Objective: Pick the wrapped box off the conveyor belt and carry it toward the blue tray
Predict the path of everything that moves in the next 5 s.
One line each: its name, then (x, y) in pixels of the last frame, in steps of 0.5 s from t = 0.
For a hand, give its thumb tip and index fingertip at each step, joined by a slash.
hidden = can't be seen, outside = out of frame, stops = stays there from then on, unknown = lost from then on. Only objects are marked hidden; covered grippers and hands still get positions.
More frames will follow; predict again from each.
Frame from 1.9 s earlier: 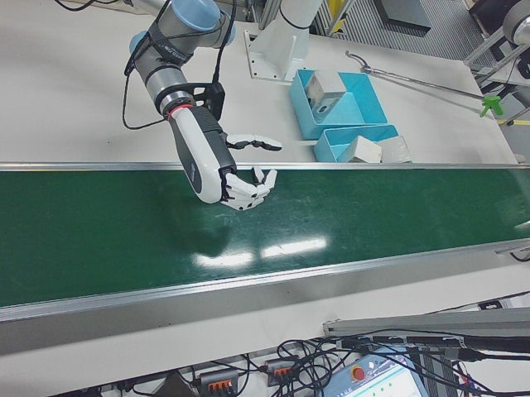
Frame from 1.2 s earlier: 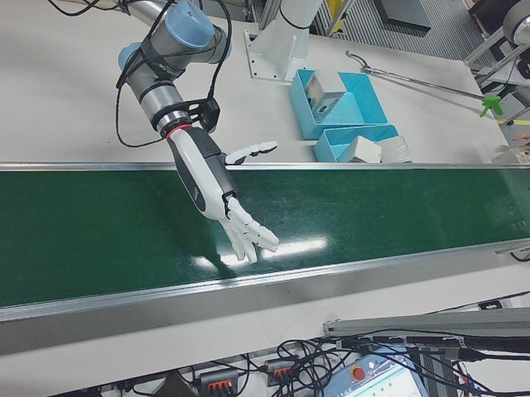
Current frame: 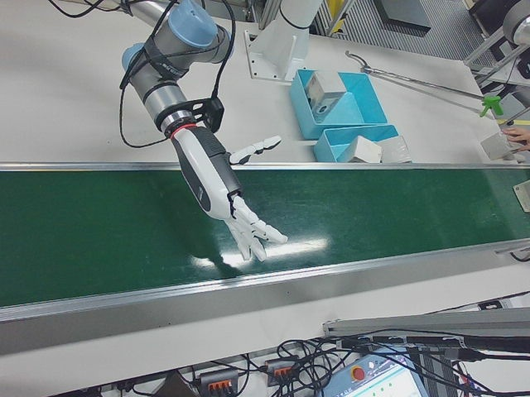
plastic-wrapped white box with printed picture: (528, 195) (525, 195) (522, 194) (518, 192) (513, 192) (507, 191) (501, 191) (495, 190) (489, 190) (482, 190) (472, 191)
small plastic-wrapped white box: (499, 146) (509, 154) (506, 148) (501, 142) (505, 152) (508, 155) (510, 158) (509, 157) (505, 153) (503, 150) hidden
white five-fingered robot hand: (280, 139)/(287, 240) (280, 139)/(288, 239) (282, 140)/(288, 239) (282, 141)/(288, 238) (282, 142)/(288, 237) (287, 143)/(293, 236) (291, 144)/(299, 235) (295, 146)/(304, 237) (299, 146)/(309, 239) (302, 144)/(314, 236) (302, 144)/(315, 235)
human hand: (513, 149)/(502, 131) outside outside (511, 138)/(502, 127) (517, 158)/(509, 136) (519, 157)/(511, 141) (521, 155)/(513, 145) (523, 154)/(510, 144) (522, 154)/(503, 139) (515, 156)/(499, 135) outside

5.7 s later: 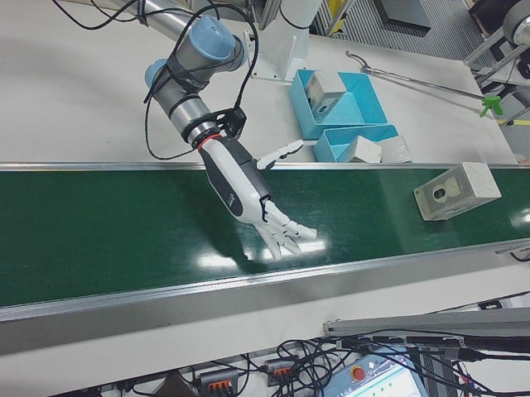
plastic-wrapped white box with printed picture: (457, 191) (448, 192) (438, 192) (428, 192) (417, 192) (405, 190) (396, 188) (391, 185) (400, 149) (410, 113) (410, 96)
white five-fingered robot hand: (303, 143)/(316, 234) (305, 144)/(318, 233) (317, 150)/(331, 234) (330, 157)/(346, 234) (346, 161)/(364, 232) (364, 161)/(387, 225) (375, 163)/(401, 220) (377, 167)/(400, 216) (382, 134)/(407, 179) (388, 102)/(414, 143) (388, 85)/(413, 126)

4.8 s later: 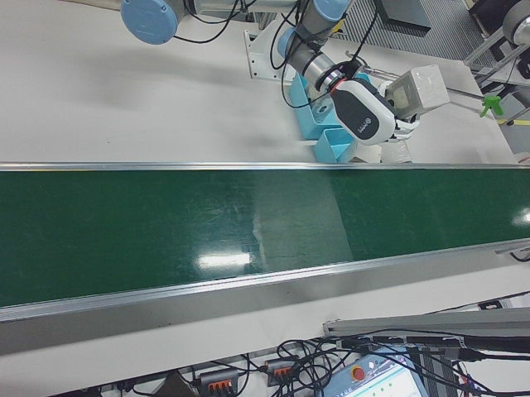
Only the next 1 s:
plastic-wrapped white box with printed picture: (416, 92) (401, 103) (388, 112)
white five-fingered robot hand: (391, 82)/(418, 121) (384, 89)/(404, 134) (378, 94)/(393, 144)

